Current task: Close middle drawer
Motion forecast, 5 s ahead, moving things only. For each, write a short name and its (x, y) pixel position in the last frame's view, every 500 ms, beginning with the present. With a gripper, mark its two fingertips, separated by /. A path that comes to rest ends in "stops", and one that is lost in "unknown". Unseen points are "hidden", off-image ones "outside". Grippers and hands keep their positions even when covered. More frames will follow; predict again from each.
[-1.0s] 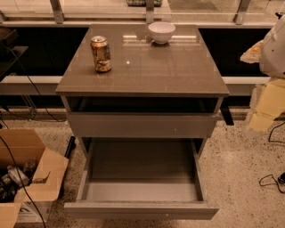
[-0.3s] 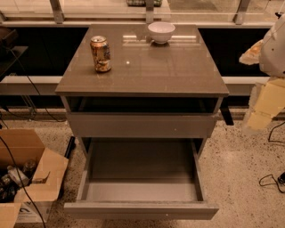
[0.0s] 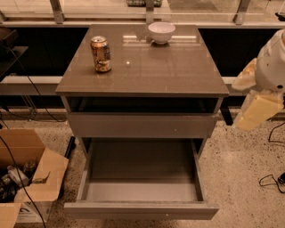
robot gripper with yellow fingers: (232, 86)/(236, 128) (217, 118)/(221, 136) (215, 126)/(212, 145) (209, 138)/(205, 154) (197, 163)/(194, 172) (190, 180)/(188, 186) (187, 190)/(186, 196) (185, 200)/(183, 206) (182, 205)/(180, 211) (179, 211)/(178, 215) (176, 207)/(175, 212)

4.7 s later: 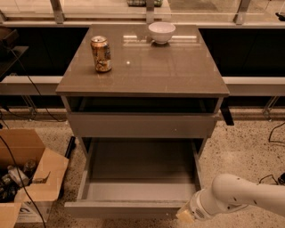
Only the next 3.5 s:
gray middle drawer: (142, 178) (142, 171) (142, 168) (142, 165) (142, 160) (142, 154) (142, 150) (142, 145)
robot gripper with yellow fingers: (178, 212)/(177, 217) (175, 204)/(174, 209) (173, 199)/(172, 203) (172, 194)/(170, 198) (171, 188)/(170, 192) (171, 185)/(170, 190) (169, 183)/(168, 188) (169, 182)/(167, 188)

